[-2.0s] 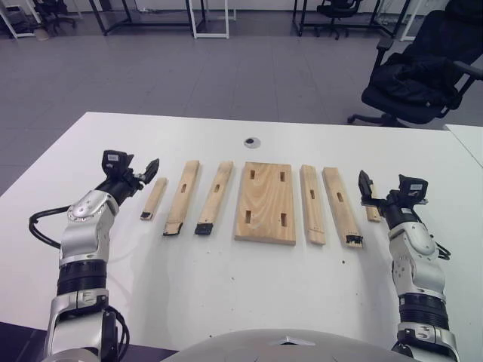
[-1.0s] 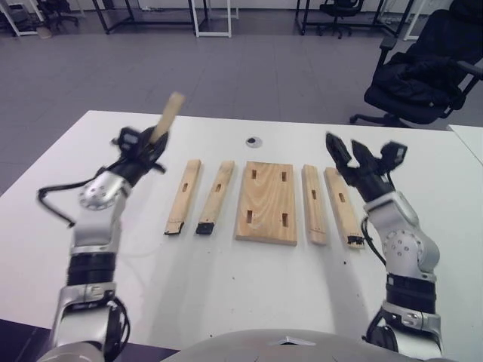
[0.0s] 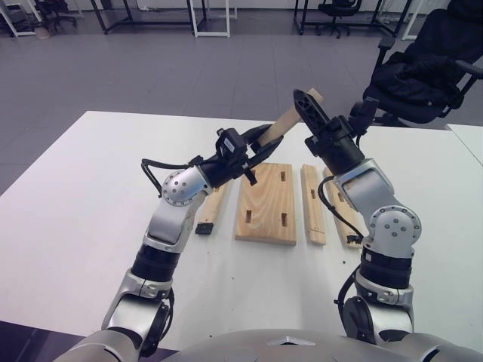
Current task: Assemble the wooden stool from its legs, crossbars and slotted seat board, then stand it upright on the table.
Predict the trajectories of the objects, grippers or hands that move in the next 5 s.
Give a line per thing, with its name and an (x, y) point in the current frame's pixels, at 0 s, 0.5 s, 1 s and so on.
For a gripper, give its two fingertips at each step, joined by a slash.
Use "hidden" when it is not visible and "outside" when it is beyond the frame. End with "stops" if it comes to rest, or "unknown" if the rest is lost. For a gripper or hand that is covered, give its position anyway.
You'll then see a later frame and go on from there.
short wooden crossbar: (288, 121) (322, 172) (333, 179) (328, 179) (320, 179) (318, 179) (318, 180) (319, 180) (313, 175) (297, 161) (280, 150)
plain wooden leg: (312, 204) (312, 204) (312, 204) (313, 205) (313, 205) (313, 205) (314, 207) (314, 207) (304, 199) (282, 179) (260, 163)
left gripper: (273, 124)/(284, 137) (240, 126)/(257, 138) (235, 133)/(254, 145) (236, 137)/(255, 149) (236, 140)/(255, 151) (238, 141)/(257, 153) (242, 143)/(260, 155) (246, 144)/(264, 156) (248, 144)/(264, 153) (244, 139)/(256, 141) (237, 137)/(245, 133)
right gripper: (295, 90)/(306, 94) (331, 151)/(341, 155) (343, 160)/(352, 165) (332, 161)/(343, 165) (318, 162)/(331, 167) (312, 167)/(329, 170) (302, 189)/(325, 187) (301, 204)/(326, 200) (298, 207)/(319, 200) (281, 194)/(301, 184) (268, 186)/(286, 173)

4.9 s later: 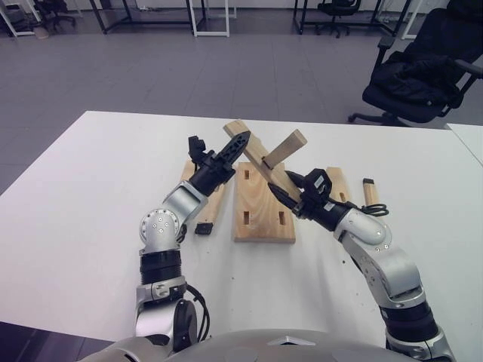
short wooden crossbar: (285, 149) (262, 152) (242, 161) (225, 177) (226, 177) (237, 180) (253, 185) (273, 187) (268, 181) (266, 178) (282, 178)
plain wooden leg: (265, 163) (243, 166) (221, 173) (199, 189) (195, 184) (200, 177) (216, 174) (237, 171) (233, 167) (231, 164) (245, 168)
slotted wooden seat board: (265, 202) (265, 202) (263, 202) (257, 201) (256, 201) (252, 200) (255, 199) (273, 200) (270, 196) (269, 194) (277, 192)
left gripper: (241, 136)/(250, 132) (217, 140)/(226, 136) (195, 151)/(203, 145) (175, 169)/(183, 164) (173, 163)/(183, 158) (181, 156)/(197, 152) (203, 154)/(222, 152) (223, 147)/(244, 148) (207, 123)/(240, 131) (178, 127)/(218, 139) (184, 173)/(216, 183)
right gripper: (268, 183)/(286, 171) (267, 199)/(287, 183) (272, 214)/(291, 195) (283, 228)/(301, 210) (282, 230)/(300, 211) (278, 227)/(296, 208) (278, 225)/(296, 206) (279, 224)/(297, 204) (274, 223)/(293, 203) (265, 226)/(281, 204) (277, 231)/(287, 206)

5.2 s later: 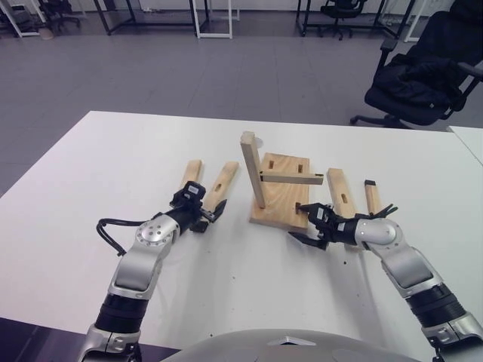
wooden leg with black tip: (215, 197) (213, 195) (210, 149) (245, 64) (291, 54) (328, 84) (363, 135) (361, 179) (353, 176) (341, 173) (332, 172)
left gripper: (199, 192)/(226, 200) (199, 207)/(219, 212) (192, 166)/(213, 170) (208, 90)/(232, 104) (242, 78)/(264, 100) (239, 77)/(261, 104) (230, 72)/(257, 103) (242, 87)/(269, 120) (244, 91)/(272, 122) (245, 93)/(272, 122) (247, 95)/(274, 123)
right gripper: (289, 232)/(297, 207) (296, 223)/(310, 199) (352, 171)/(379, 159) (347, 50)/(368, 50) (338, 2)/(356, 4) (358, 35)/(374, 42) (390, 102)/(400, 108) (379, 151)/(389, 156) (366, 146)/(377, 152) (349, 145)/(365, 150) (333, 148)/(355, 152)

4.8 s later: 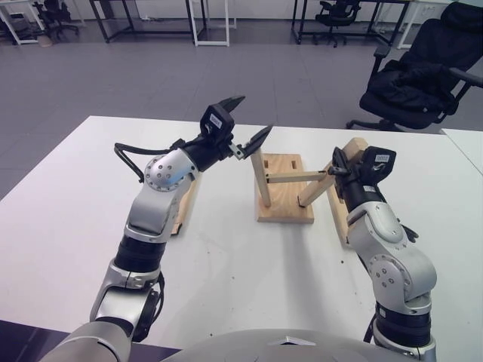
short wooden crossbar: (297, 177) (296, 176) (294, 174) (293, 173) (284, 175) (276, 177) (272, 178) (269, 178) (266, 184) (262, 185) (262, 182)
plain wooden leg: (260, 170) (261, 170) (262, 169) (263, 168) (251, 170) (239, 172) (235, 173) (232, 172) (229, 176) (224, 175) (224, 173)
slotted wooden seat board: (283, 188) (280, 187) (278, 185) (275, 184) (271, 185) (266, 186) (263, 187) (262, 187) (262, 193) (260, 194) (259, 190)
wooden leg with black tip: (333, 173) (332, 170) (330, 166) (329, 162) (321, 166) (313, 170) (309, 171) (306, 171) (305, 181) (302, 181) (302, 178)
left gripper: (245, 97)/(272, 125) (249, 94)/(277, 121) (252, 91)/(283, 116) (256, 87)/(288, 112) (217, 89)/(252, 110) (178, 90)/(216, 109) (184, 125)/(217, 124) (183, 129)/(218, 129) (185, 164)/(211, 178) (208, 125)/(232, 141) (199, 88)/(224, 102)
right gripper: (337, 147)/(358, 151) (327, 151)/(352, 153) (317, 154)/(346, 154) (308, 158)/(340, 156) (307, 174)/(333, 166) (307, 191)/(326, 177) (324, 161)/(345, 143) (323, 155)/(348, 139) (321, 172)/(340, 164) (301, 144)/(319, 138) (300, 140)/(318, 132)

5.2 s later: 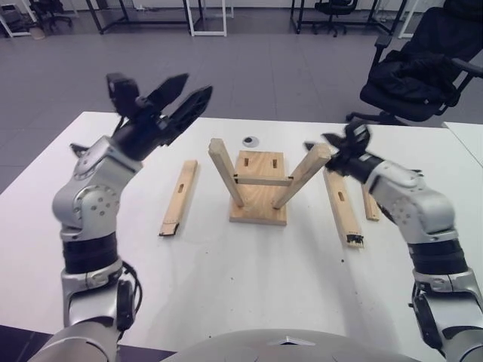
short wooden crossbar: (263, 180) (213, 205) (233, 172) (244, 165) (272, 155) stops
plain wooden leg: (226, 172) (208, 238) (248, 162) (263, 145) (305, 152) stops
slotted wooden seat board: (259, 188) (260, 233) (265, 226) (271, 221) (262, 218) stops
wooden leg with black tip: (302, 176) (206, 176) (209, 178) (217, 176) (242, 146) stops
short wooden crossbar: (371, 200) (371, 200) (371, 200) (371, 200) (371, 200) (371, 200) (330, 156) (288, 113) (241, 89) (170, 139) (160, 167)
left gripper: (188, 74)/(212, 87) (181, 209)/(189, 241) (228, 166)/(241, 188) (192, 172)/(200, 200) (226, 173)/(240, 195) (209, 169)/(229, 189) (219, 124)/(237, 135) (229, 80)/(245, 81) (223, 56)/(236, 51) (155, 119)/(165, 116) (146, 152)/(155, 149)
right gripper: (305, 144)/(323, 135) (310, 183)/(326, 172) (306, 230)/(317, 210) (317, 192)/(330, 175) (293, 216)/(304, 199) (361, 196)/(383, 198) (325, 162)/(345, 156) (289, 127)/(306, 114) (264, 107)/(281, 88) (289, 146)/(312, 126) (314, 173)/(337, 161)

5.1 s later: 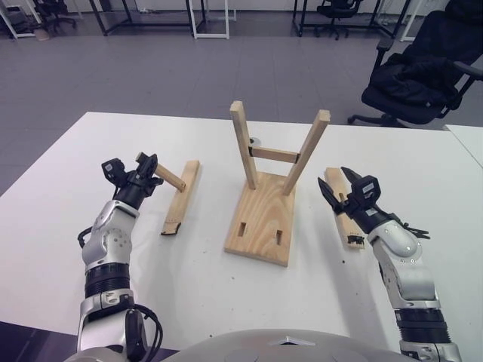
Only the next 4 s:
short wooden crossbar: (161, 172) (161, 173) (162, 168) (165, 173) (165, 173) (160, 170) (159, 170) (157, 167) (158, 35)
wooden leg with black-edged tip: (181, 198) (183, 198) (183, 198) (179, 198) (173, 198) (168, 196) (168, 195) (165, 191) (185, 60)
left gripper: (147, 157)/(155, 154) (146, 158)/(154, 155) (149, 154)/(157, 151) (153, 157)/(162, 157) (156, 150)/(166, 151) (149, 157)/(163, 157) (149, 197)/(171, 198) (149, 203)/(169, 204) (149, 95)/(178, 105)
right gripper: (318, 177)/(341, 167) (314, 180)/(337, 170) (308, 183)/(330, 172) (304, 186)/(325, 173) (301, 186)/(321, 172) (302, 187)/(322, 173) (308, 196)/(328, 182) (307, 197)/(328, 184) (294, 39)/(308, 37)

